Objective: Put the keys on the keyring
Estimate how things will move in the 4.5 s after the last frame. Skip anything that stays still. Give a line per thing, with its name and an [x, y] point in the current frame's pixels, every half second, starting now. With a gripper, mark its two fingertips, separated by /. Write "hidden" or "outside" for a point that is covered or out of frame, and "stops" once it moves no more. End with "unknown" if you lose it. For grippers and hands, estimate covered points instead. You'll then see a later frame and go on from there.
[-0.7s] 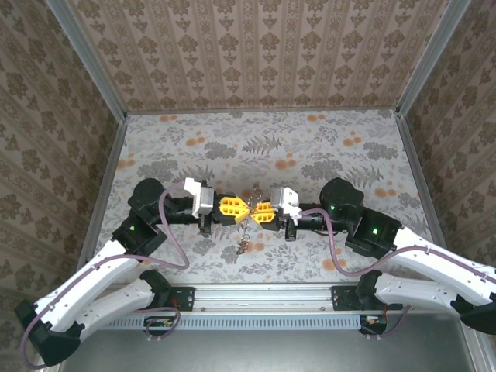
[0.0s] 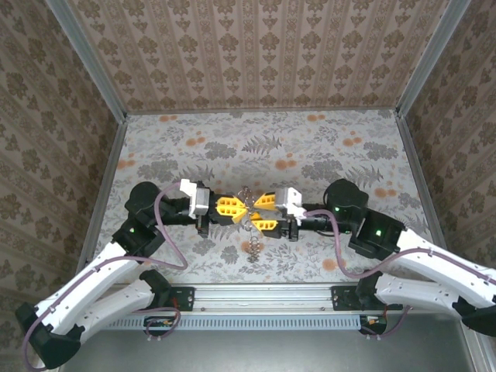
metal keyring plate with rings: [249, 223] [249, 222] [250, 219] [250, 215] [253, 214] [260, 215] stops
key with yellow tag: [254, 216] [253, 218] [251, 215] [248, 206] [253, 199] [265, 195] [263, 191] stops
robot's left gripper: [246, 209]/[246, 210] [246, 209]/[246, 209] [246, 208]/[246, 208] [241, 195]/[242, 195] [253, 197]/[253, 197] [263, 196]/[263, 196] [254, 190]/[266, 198] [187, 170]/[215, 175] [147, 181]/[175, 178] [147, 185]/[173, 183]
robot's right gripper: [252, 222]/[254, 206] [259, 216]/[262, 203] [254, 213]/[256, 202] [271, 203]/[289, 184] [293, 181]/[321, 170] [298, 182]/[326, 173] [311, 178]/[340, 174] [334, 173]/[364, 176] [328, 177]/[357, 175] [337, 170]/[365, 172]

